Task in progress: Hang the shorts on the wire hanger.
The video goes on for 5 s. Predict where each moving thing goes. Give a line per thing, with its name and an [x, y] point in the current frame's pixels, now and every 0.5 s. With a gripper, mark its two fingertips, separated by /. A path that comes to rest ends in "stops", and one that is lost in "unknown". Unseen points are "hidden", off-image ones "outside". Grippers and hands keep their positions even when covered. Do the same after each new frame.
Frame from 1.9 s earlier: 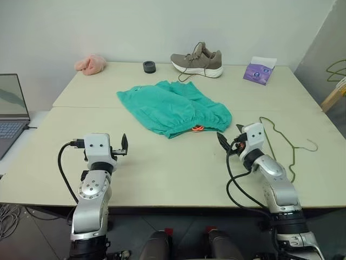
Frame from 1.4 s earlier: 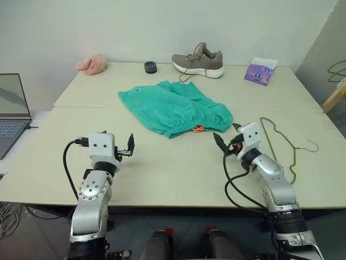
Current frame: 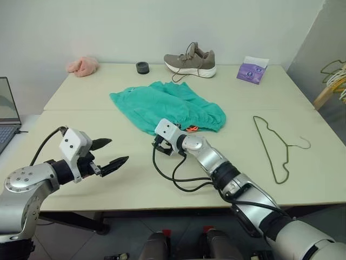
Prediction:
teal shorts: [168, 108] [167, 108] [163, 118] [166, 128] [168, 135] [173, 138] [185, 122] [175, 124] [165, 126] [166, 142] [169, 157]
green wire hanger: [277, 147] [277, 147] [275, 147] [274, 146] [271, 146] [270, 145] [270, 145] [266, 143] [262, 141] [264, 143] [267, 146]
left gripper: [112, 140]/[129, 157] [115, 138]/[131, 155] [112, 127]/[128, 147] [110, 120]/[123, 142] [109, 134]/[115, 148] [121, 160]/[121, 163] [144, 130]/[144, 133] [129, 145]/[129, 149] [113, 161]/[113, 165] [113, 186]/[113, 190] [116, 208]/[116, 212]
right gripper: [152, 143]/[165, 133] [162, 138]/[168, 134] [172, 150]/[175, 145] [182, 161]/[184, 155] [190, 166]/[191, 159] [212, 148]/[214, 142] [216, 108]/[218, 103] [209, 124]/[210, 118] [202, 139]/[203, 134] [208, 166]/[206, 157] [218, 197]/[210, 176]

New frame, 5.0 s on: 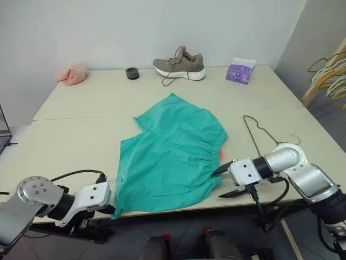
teal shorts: [169, 157] [175, 152] [175, 151] [174, 151] stops
green wire hanger: [267, 146] [267, 146] [264, 144] [261, 142] [259, 142] [254, 139] [243, 127] [216, 122] [189, 117] [181, 116] [181, 119]
left gripper: [116, 208]/[116, 212] [161, 149]/[167, 170] [138, 132]/[141, 160] [133, 131]/[138, 157] [135, 134]/[142, 155] [135, 115]/[146, 136] [132, 99]/[148, 118] [139, 112]/[150, 131] [146, 125]/[152, 145] [152, 134]/[155, 142] [155, 141]/[156, 144]
right gripper: [218, 197]/[210, 176] [232, 138]/[248, 123] [253, 131]/[273, 125] [259, 137]/[279, 132] [261, 142]/[280, 138] [258, 134]/[269, 131] [249, 118]/[252, 115] [222, 112]/[224, 109] [196, 106]/[196, 103] [188, 106]/[188, 102] [188, 112]/[188, 107]

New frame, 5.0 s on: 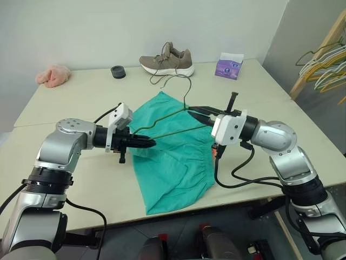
teal shorts: [172, 151] [172, 151] [172, 151] [172, 151] [172, 151] [172, 151] [172, 151] [172, 151] [171, 150] [171, 147] [165, 143]
green wire hanger: [181, 119] [182, 120] [183, 132] [186, 133] [204, 135] [245, 152] [256, 158] [247, 153] [235, 148] [225, 135] [200, 117]
left gripper: [155, 141]/[156, 144] [152, 140]/[153, 143] [151, 144]/[152, 147] [148, 140]/[149, 144] [139, 113]/[146, 123] [142, 126]/[147, 138] [146, 133]/[150, 145] [146, 133]/[151, 146] [146, 133]/[150, 145] [144, 132]/[149, 144] [132, 89]/[146, 107]
right gripper: [188, 112]/[188, 107] [210, 129]/[222, 100] [210, 141]/[214, 125] [213, 148]/[215, 144] [228, 158]/[230, 155] [256, 184]/[257, 182] [259, 196]/[260, 193] [249, 188]/[250, 186] [237, 182]/[238, 179] [224, 166]/[225, 164] [209, 150]/[211, 148]

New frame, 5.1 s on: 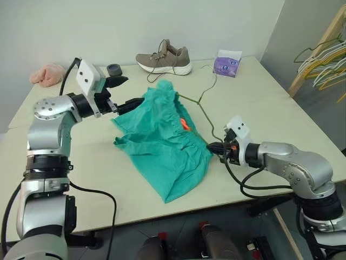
teal shorts: [164, 142] [161, 147] [161, 149] [161, 150] [161, 150] [161, 150] [165, 147] [173, 140] stops
green wire hanger: [195, 113] [171, 126] [168, 127] [167, 130] [169, 129] [169, 120] [170, 117] [169, 116] [163, 122] [161, 126] [163, 128]
left gripper: [129, 79]/[145, 98] [149, 100]/[151, 126] [146, 115]/[146, 135] [144, 127]/[146, 136] [146, 135]/[146, 139] [146, 132]/[147, 135] [147, 131]/[147, 134] [145, 134]/[145, 136] [136, 136]/[136, 139] [132, 137]/[132, 140] [135, 139]/[134, 142]
right gripper: [206, 147]/[208, 145] [198, 152]/[200, 149] [198, 149]/[200, 146] [200, 149]/[201, 142] [203, 154]/[208, 141] [201, 161]/[215, 147] [201, 156]/[211, 151] [219, 135]/[222, 132] [219, 133]/[223, 129] [215, 133]/[218, 128] [208, 136]/[211, 128]

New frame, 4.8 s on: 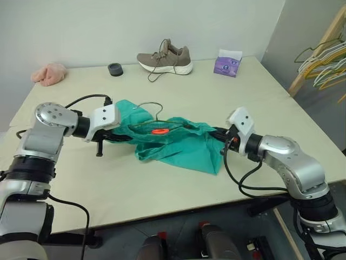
teal shorts: [170, 139] [172, 143] [173, 146] [174, 147] [176, 148] [182, 148] [221, 152] [278, 162] [319, 149] [335, 130] [340, 133]
green wire hanger: [162, 126] [166, 132] [169, 138] [173, 135] [176, 132] [192, 127] [249, 138] hidden hidden hidden hidden
left gripper: [132, 136]/[132, 140] [138, 143]/[138, 145] [144, 147]/[144, 151] [144, 141]/[144, 152] [144, 136]/[145, 153] [129, 111]/[138, 129] [161, 114]/[168, 135] [217, 125]/[221, 152] [245, 107]/[254, 137] [254, 86]/[266, 118] [260, 75]/[274, 108]
right gripper: [209, 133]/[212, 128] [206, 141]/[210, 128] [203, 149]/[206, 130] [203, 148]/[205, 135] [202, 148]/[205, 141] [211, 149]/[213, 146] [254, 167]/[256, 164] outside outside outside outside

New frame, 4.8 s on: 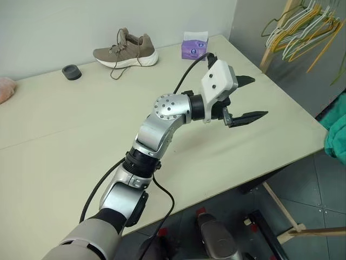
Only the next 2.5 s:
teal shorts: [340, 130] [340, 138] [341, 145] [341, 155] [341, 179] [341, 167]
left gripper: [255, 80]/[268, 112] [267, 69]/[282, 101] [277, 61]/[292, 93] [277, 61]/[292, 94] [273, 62]/[288, 95] [189, 81]/[211, 97]

